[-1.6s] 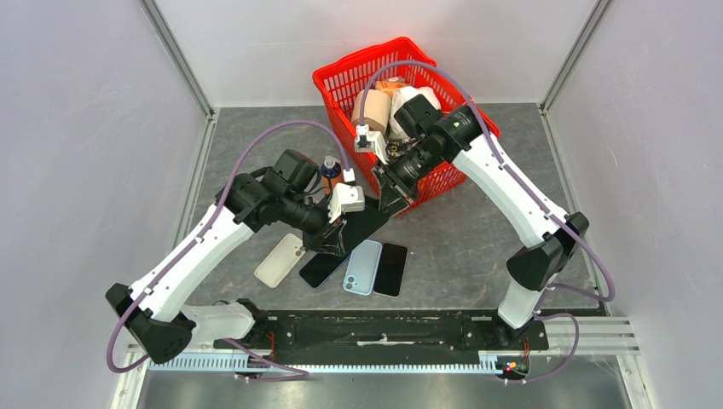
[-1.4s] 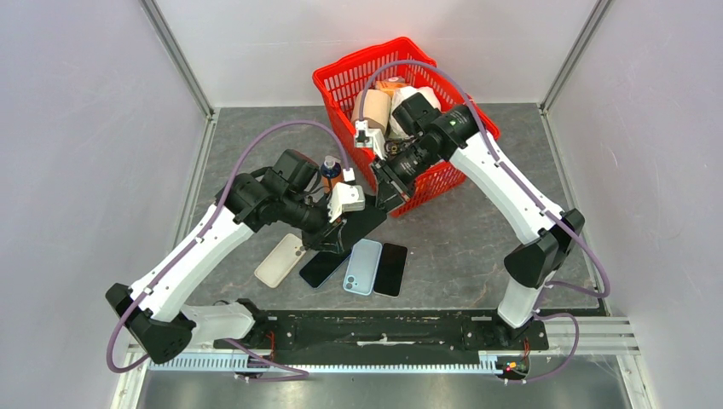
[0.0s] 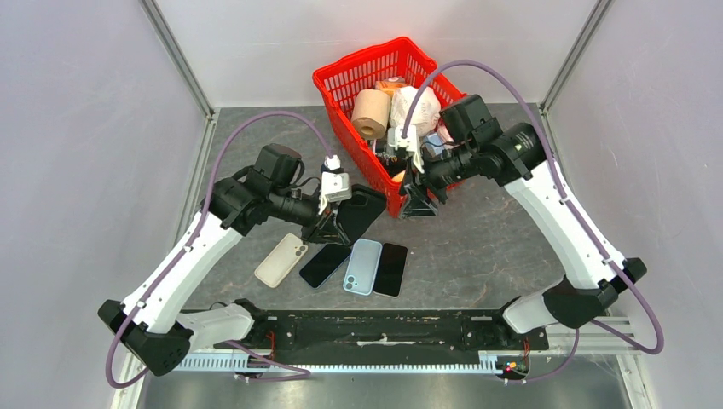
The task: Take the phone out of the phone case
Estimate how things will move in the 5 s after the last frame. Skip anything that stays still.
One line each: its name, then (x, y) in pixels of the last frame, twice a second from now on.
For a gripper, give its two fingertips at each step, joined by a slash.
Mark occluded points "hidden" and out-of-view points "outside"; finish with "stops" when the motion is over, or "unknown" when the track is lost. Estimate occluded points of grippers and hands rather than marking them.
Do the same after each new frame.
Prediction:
black smartphone: (358, 214) (358, 214) (358, 214) (358, 214) (358, 214) (358, 214) (358, 213) (357, 213) (359, 214) (368, 219) (371, 222)
black phone case: (358, 214) (358, 214) (358, 214) (358, 214) (358, 214) (358, 214) (358, 213) (357, 213) (359, 214) (368, 219) (371, 222)
robot's left gripper: (350, 237)/(350, 240) (349, 238)/(349, 241) (349, 237)/(349, 240) (350, 234)/(350, 237) (349, 235)/(350, 238) (349, 235)/(350, 237) (350, 233)/(351, 235) (354, 229)/(355, 231) (350, 199)/(358, 217) (355, 180)/(365, 195) (362, 174)/(372, 184)
robot's right gripper: (399, 214)/(398, 194) (396, 215)/(391, 194) (388, 215)/(383, 198) (388, 216)/(383, 199) (387, 212)/(383, 196) (386, 214)/(382, 198) (381, 215)/(378, 200) (365, 203)/(365, 203) (371, 210)/(371, 210) (379, 214)/(379, 214) (382, 220)/(382, 220)

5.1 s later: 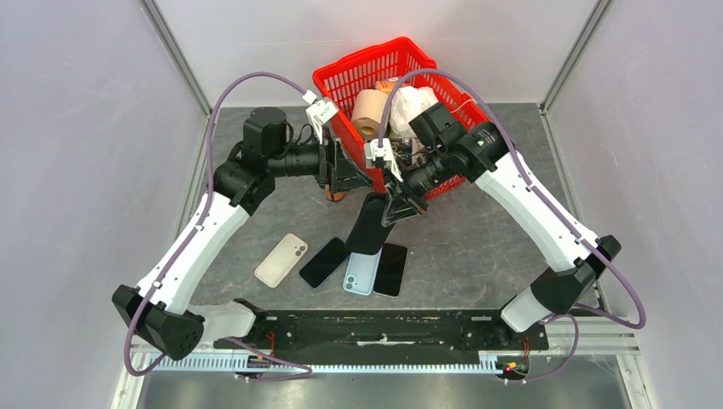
black smartphone: (371, 224) (371, 224) (372, 224) (372, 222) (372, 221) (373, 222) (377, 219) (393, 208) (415, 191) (432, 174) (440, 208)
black phone case: (371, 224) (371, 224) (372, 224) (372, 222) (372, 221) (373, 221) (377, 218) (379, 225) (380, 237) (385, 236) (382, 253)
robot's left gripper: (364, 171)/(373, 181) (368, 177)/(377, 187) (370, 180)/(378, 190) (372, 183)/(380, 192) (371, 182)/(379, 191) (370, 187)/(378, 195) (379, 200)/(379, 201) (384, 192)/(384, 192) (382, 214)/(382, 214) (388, 215)/(388, 215) (390, 232)/(390, 232)
robot's right gripper: (382, 220)/(382, 220) (382, 219)/(382, 219) (383, 220)/(383, 220) (382, 217)/(382, 217) (382, 217)/(382, 217) (382, 219)/(382, 219) (385, 215)/(385, 215) (397, 206)/(397, 206) (429, 189)/(429, 189) (445, 169)/(445, 169) (452, 197)/(452, 197)

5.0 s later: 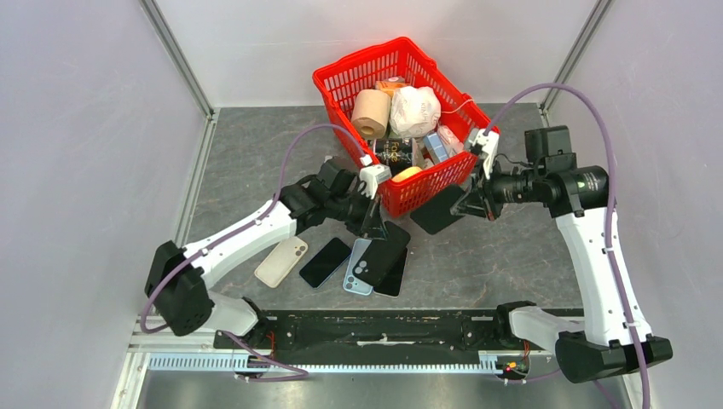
black smartphone: (441, 209) (447, 254) (465, 264) (480, 267) (480, 262) stops
black phone case: (382, 253) (367, 248) (365, 246) (364, 245) (364, 245) (363, 245) (370, 224) (380, 209) (383, 206) (398, 216) (420, 232)
robot's left gripper: (386, 235)/(386, 235) (372, 231)/(372, 231) (369, 229)/(369, 229) (369, 229)/(369, 229) (369, 230)/(369, 230) (368, 230)/(368, 230) (371, 212)/(371, 212) (385, 185)/(385, 185) (386, 186)/(386, 186) (371, 181)/(385, 196) (353, 174)/(370, 192)
robot's right gripper: (453, 206)/(453, 206) (455, 252)/(455, 252) (482, 255)/(482, 255) (488, 259)/(488, 259) (488, 254)/(492, 252) (488, 246)/(498, 241) (472, 225)/(482, 209) (409, 214)/(412, 195) (388, 201)/(389, 197) (402, 215)/(402, 214) (438, 240)/(439, 239)

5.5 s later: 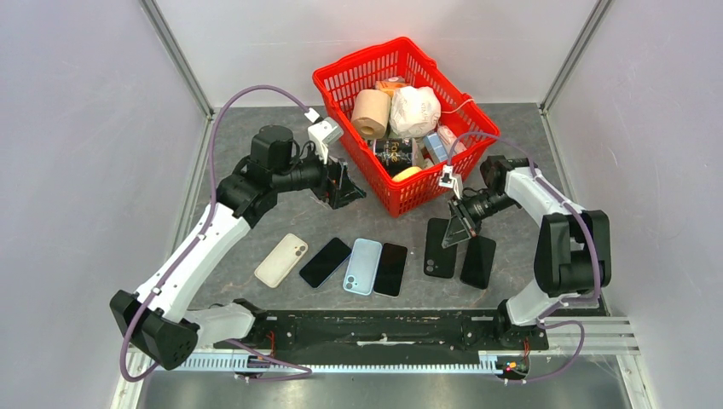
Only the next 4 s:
robot's left gripper: (348, 175)/(366, 192) (347, 177)/(365, 194) (340, 173)/(358, 188) (339, 174)/(358, 188) (339, 174)/(358, 188) (338, 175)/(356, 190) (337, 176)/(355, 191) (336, 178)/(354, 193) (329, 178)/(349, 195)
robot's right gripper: (443, 245)/(444, 244) (441, 242)/(442, 241) (449, 248)/(449, 247) (452, 252)/(455, 246) (457, 255)/(464, 245) (457, 253)/(469, 242) (448, 254)/(463, 241) (455, 250)/(474, 234) (462, 219)/(487, 202)

